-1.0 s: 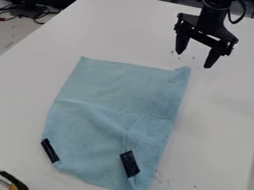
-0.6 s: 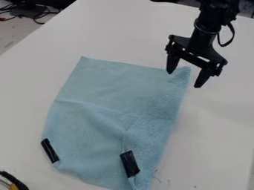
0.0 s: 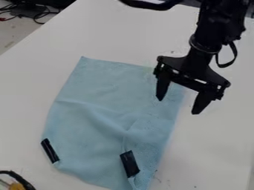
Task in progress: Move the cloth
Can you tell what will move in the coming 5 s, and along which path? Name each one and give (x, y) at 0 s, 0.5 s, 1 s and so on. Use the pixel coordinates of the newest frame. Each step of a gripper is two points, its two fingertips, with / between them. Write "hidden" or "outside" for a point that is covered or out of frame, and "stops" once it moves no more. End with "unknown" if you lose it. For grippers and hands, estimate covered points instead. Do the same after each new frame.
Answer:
light blue cloth: (115, 119) (115, 119) (115, 119) (115, 119) (115, 117) (117, 112) (118, 108) (131, 115) (137, 118) (140, 120) (142, 121)
black robot gripper: (160, 100)/(194, 114) (130, 133)/(168, 144) (115, 150)/(151, 158) (109, 161)/(142, 168) (119, 162)/(138, 167) (127, 155)/(132, 156) (135, 140)/(139, 140) (167, 147)/(172, 148) (177, 153)/(189, 157) (173, 143)/(203, 153) (180, 134)/(217, 144)

